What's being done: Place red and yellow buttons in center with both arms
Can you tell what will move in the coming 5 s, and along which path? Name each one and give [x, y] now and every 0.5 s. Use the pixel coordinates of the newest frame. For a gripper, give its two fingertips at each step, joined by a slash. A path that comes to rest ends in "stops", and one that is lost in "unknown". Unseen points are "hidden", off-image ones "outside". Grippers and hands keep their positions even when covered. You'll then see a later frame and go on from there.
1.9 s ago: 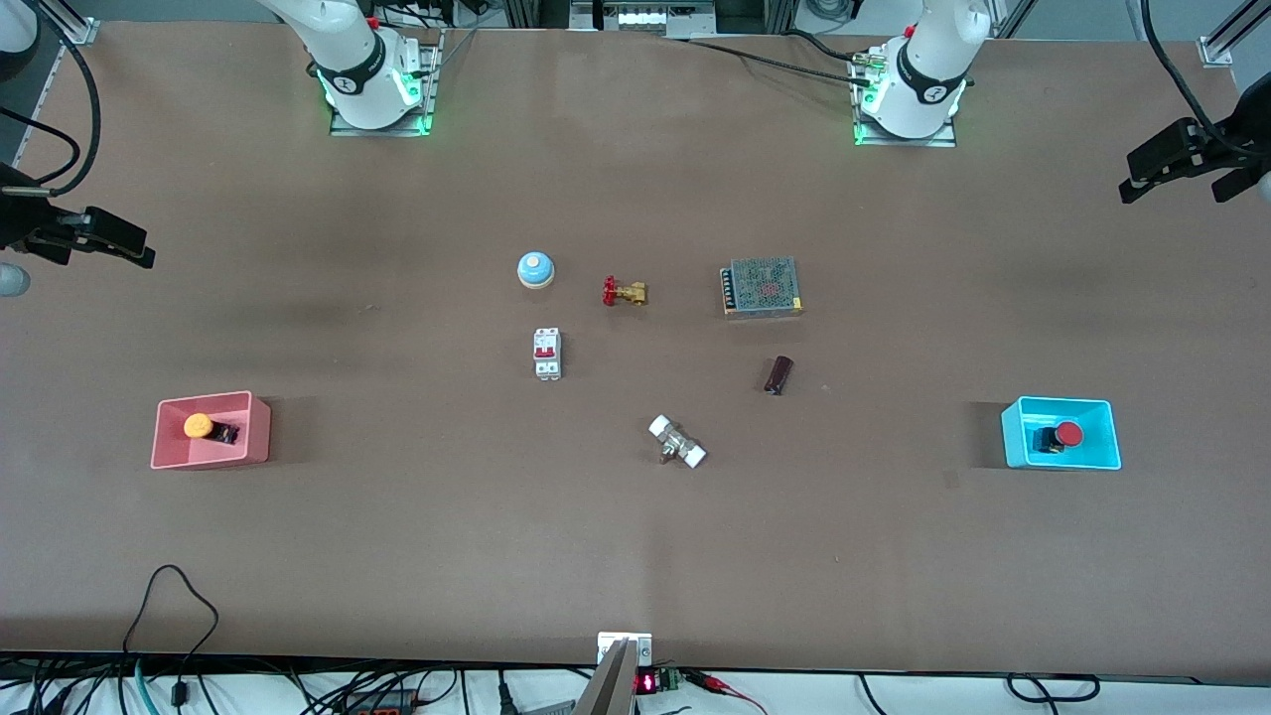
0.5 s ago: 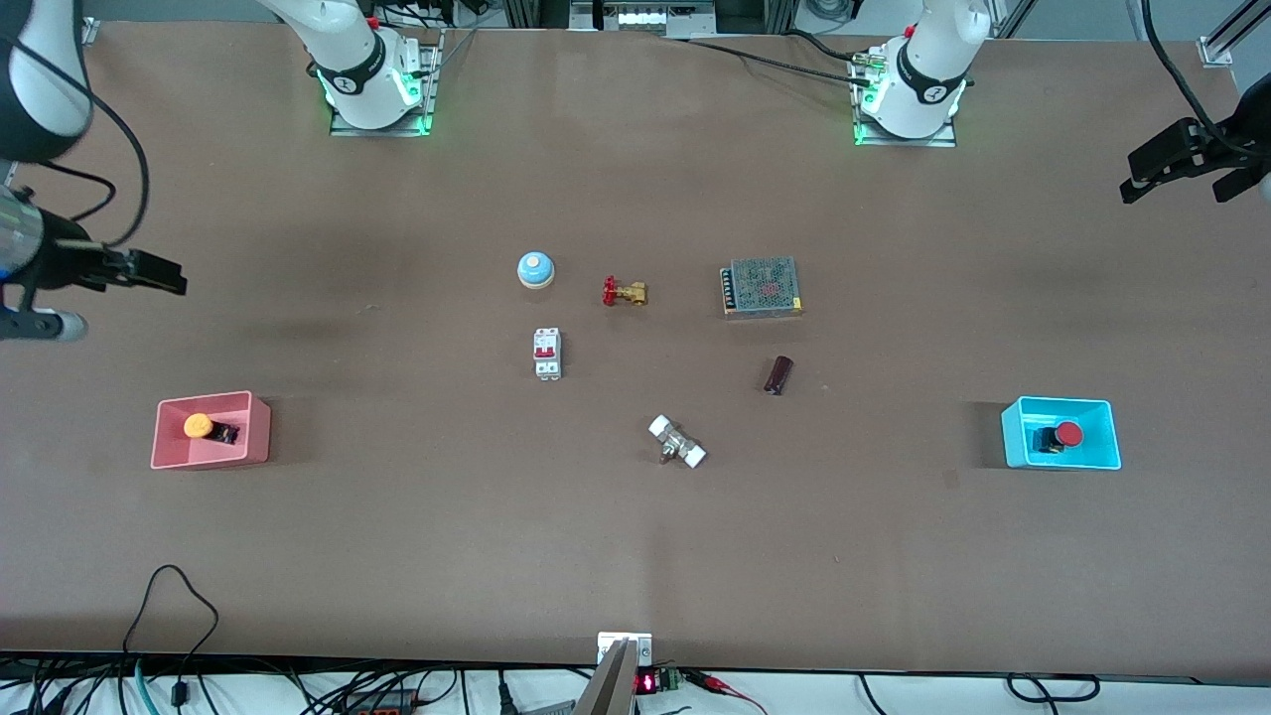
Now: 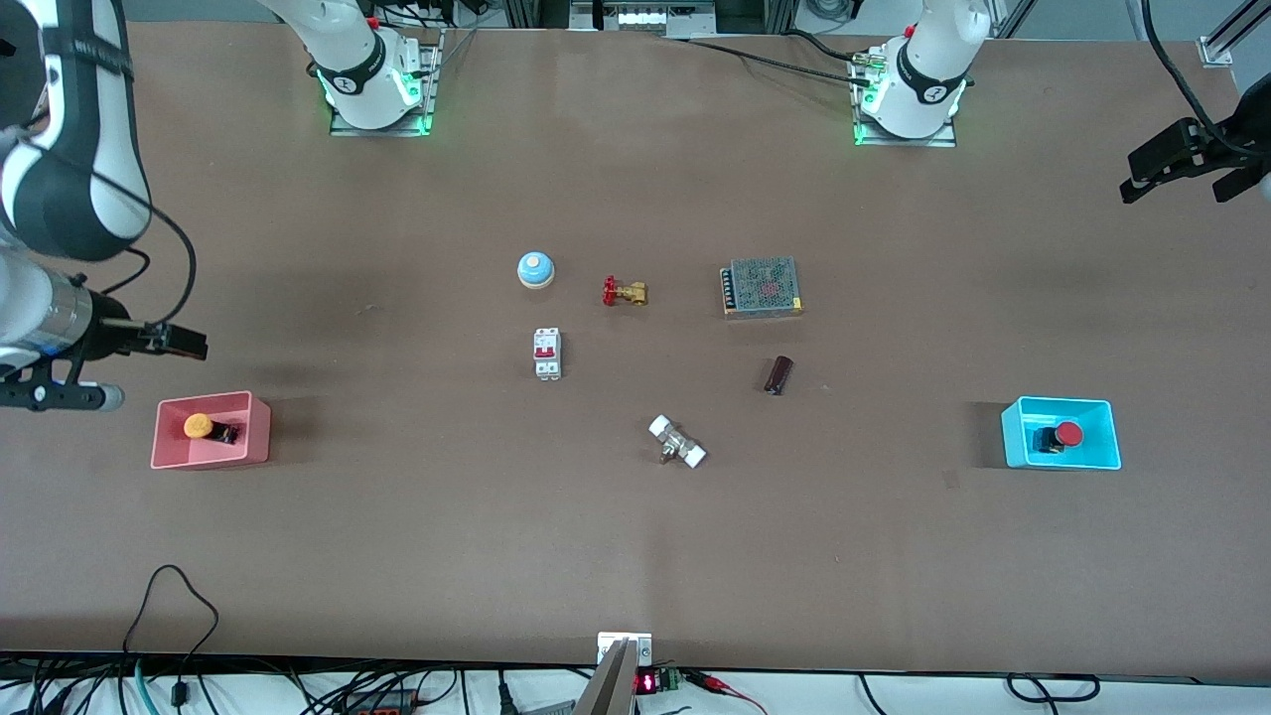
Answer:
yellow push button: [209, 427] [209, 427] [209, 427] [209, 427] [209, 427] [209, 427] [209, 427] [209, 427] [209, 427] [198, 424] [183, 421]
robot's left gripper: [1126, 196]/[1212, 195] [1125, 196]/[1212, 195] [1124, 201]/[1211, 200] [1126, 207]/[1213, 206] [1108, 219]/[1194, 219] [1010, 347]/[1078, 349] [1075, 405]/[1139, 413] [1052, 431]/[1110, 437] [1031, 435]/[1085, 439] [1034, 435]/[1080, 438] [1046, 440]/[1067, 441]
robot's right gripper: [131, 349]/[199, 354] [124, 408]/[191, 413] [144, 427]/[207, 428] [149, 424]/[210, 425] [163, 424]/[223, 421] [167, 429]/[226, 425] [172, 431]/[229, 428] [176, 428]/[230, 426] [188, 425]/[227, 423] [195, 426]/[220, 425] [179, 430]/[205, 429]

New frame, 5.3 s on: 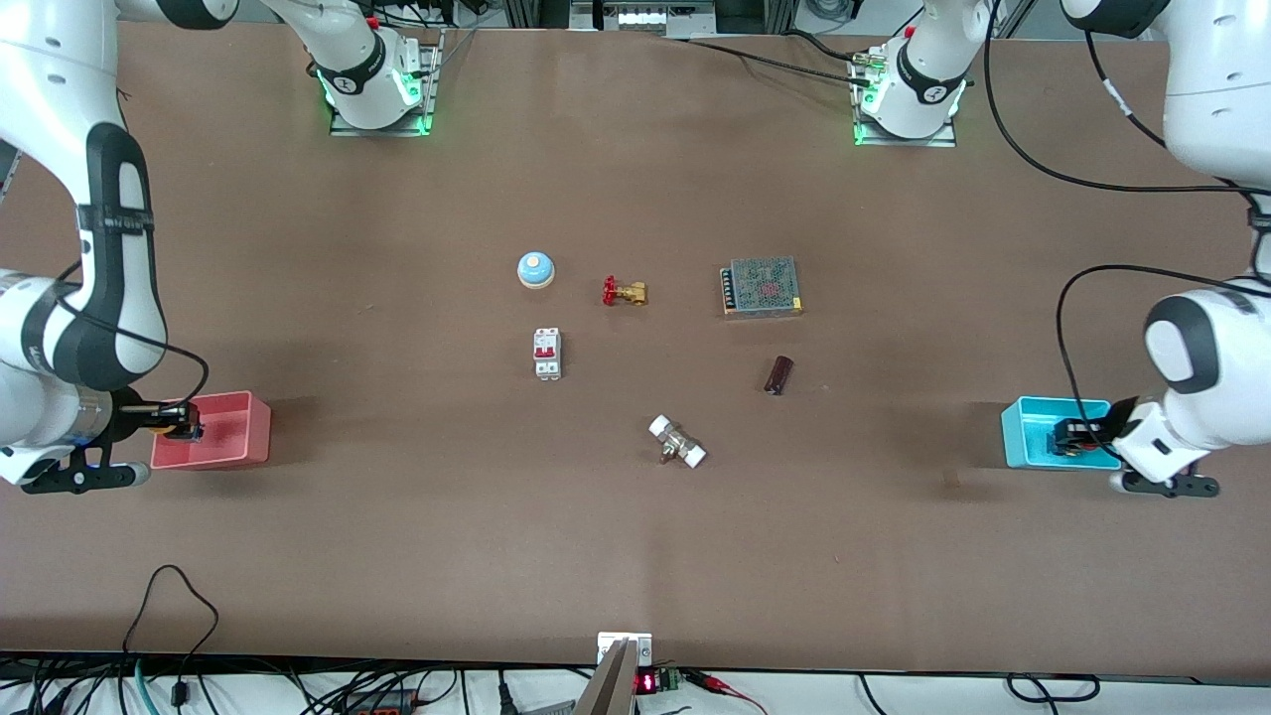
yellow push button: [175, 419] [270, 413] [357, 408] [422, 396] [443, 405] stops
red push button: [1072, 437] [1064, 434] [975, 416] [879, 382] [836, 371] [833, 375] stops
robot's left gripper: [1060, 441]/[1081, 442] [1065, 435]/[1088, 436] [961, 418]/[984, 419] [863, 384]/[884, 384] [828, 371]/[848, 369] [820, 377]/[840, 375] [816, 383]/[835, 381] [815, 396]/[864, 388] [877, 412]/[936, 404] [938, 405]/[1003, 399] [943, 397]/[1009, 393]
robot's right gripper: [168, 419]/[195, 417] [267, 407]/[293, 408] [355, 403]/[379, 405] [412, 391]/[436, 393] [428, 400]/[451, 403] [423, 401]/[456, 405] [365, 405]/[422, 414] [232, 365]/[292, 384] [157, 347]/[222, 363] [121, 332]/[186, 348] [48, 291]/[123, 303]

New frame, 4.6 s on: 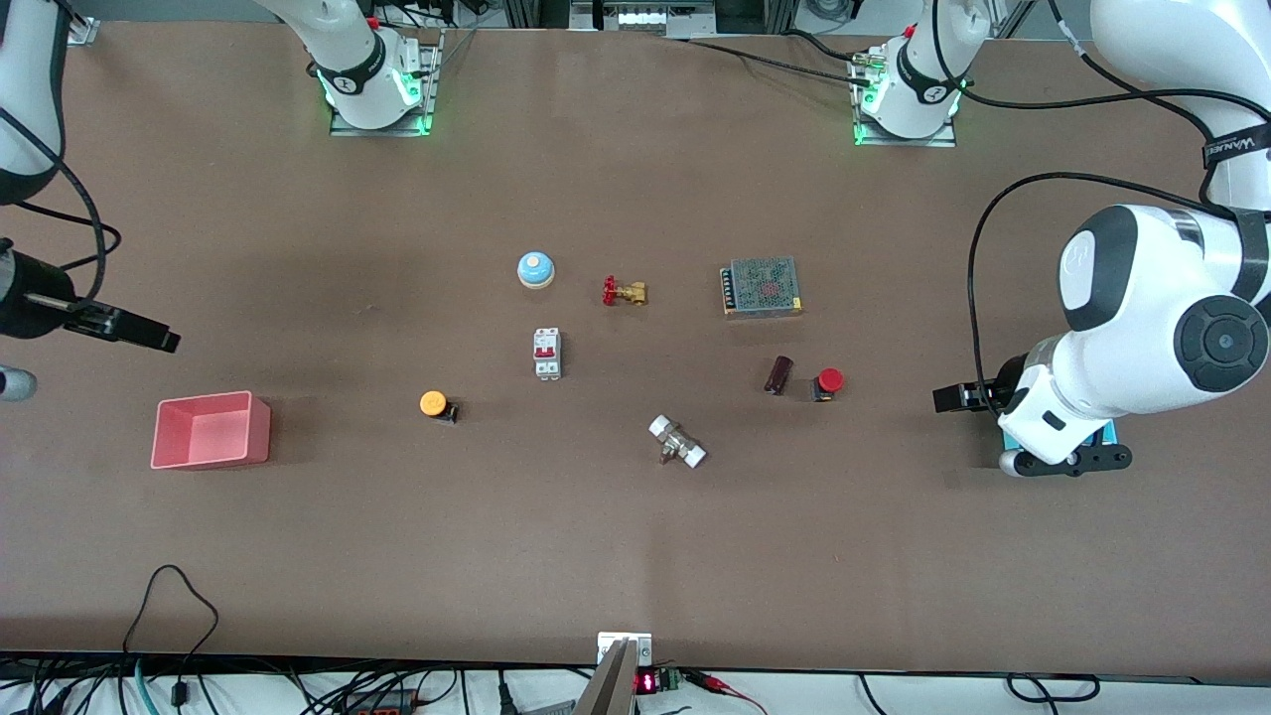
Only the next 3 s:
robot's left gripper: [941, 405]/[1005, 399] [946, 393]/[1012, 390] [1013, 359]/[1083, 365] [1053, 307]/[1126, 313] [1063, 309]/[1139, 315] [1060, 287]/[1136, 294] [1099, 254]/[1177, 259]
robot's right gripper: [106, 327]/[172, 343] [43, 283]/[119, 295] [55, 253]/[132, 258] [58, 239]/[136, 242] stops

